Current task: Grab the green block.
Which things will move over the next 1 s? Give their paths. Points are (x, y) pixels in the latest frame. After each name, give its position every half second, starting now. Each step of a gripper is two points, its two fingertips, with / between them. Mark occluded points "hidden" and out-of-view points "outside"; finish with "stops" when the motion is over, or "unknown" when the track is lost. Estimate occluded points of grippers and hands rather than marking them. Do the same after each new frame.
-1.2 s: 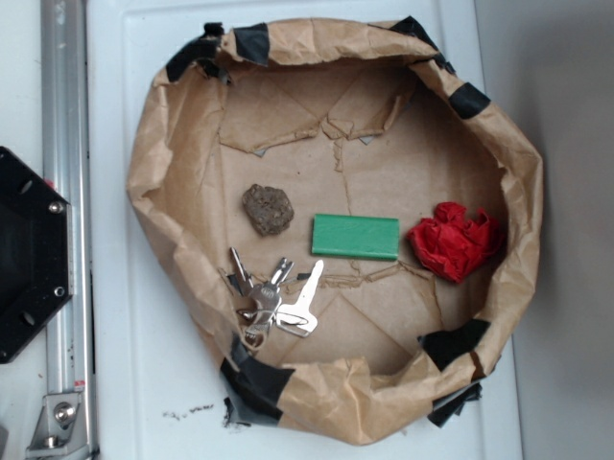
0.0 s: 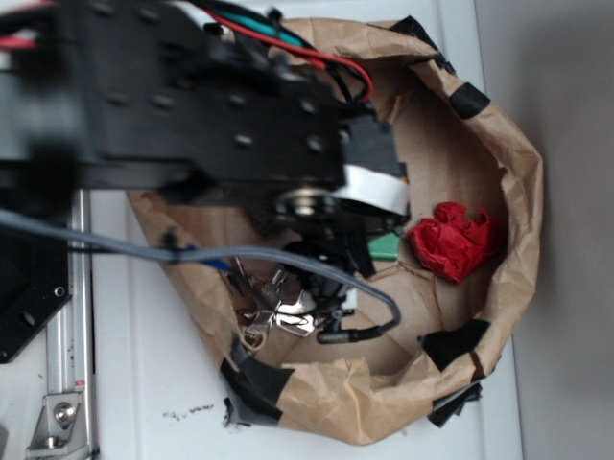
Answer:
green block: (356, 237) hidden (357, 250)
black robot gripper: (283, 216)/(376, 228) (310, 238)/(399, 246) (313, 244)/(399, 252)

